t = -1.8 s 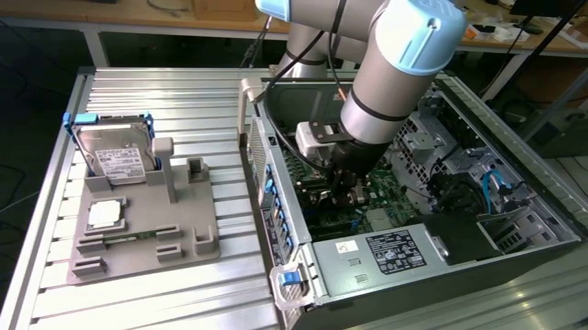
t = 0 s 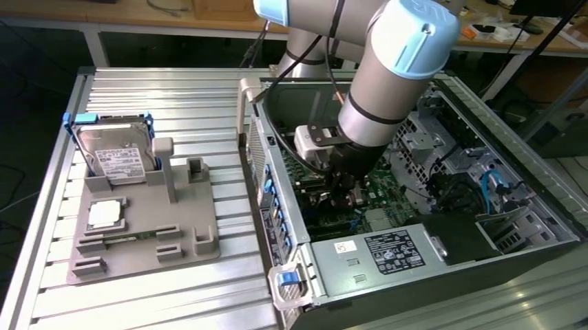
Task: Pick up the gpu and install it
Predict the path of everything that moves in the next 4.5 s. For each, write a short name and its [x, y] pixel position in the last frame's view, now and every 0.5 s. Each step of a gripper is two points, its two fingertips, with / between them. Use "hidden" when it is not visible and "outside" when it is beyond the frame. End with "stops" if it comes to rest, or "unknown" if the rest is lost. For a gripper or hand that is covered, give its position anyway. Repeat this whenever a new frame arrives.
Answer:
gripper: [324, 198]/[327, 207] [323, 200]/[326, 208] [323, 200]/[326, 208] [322, 200]/[325, 208] [321, 195]/[328, 213] [320, 189]/[331, 216] [320, 180]/[335, 218] [321, 175]/[338, 217] [322, 172]/[339, 214] [323, 175]/[338, 211]

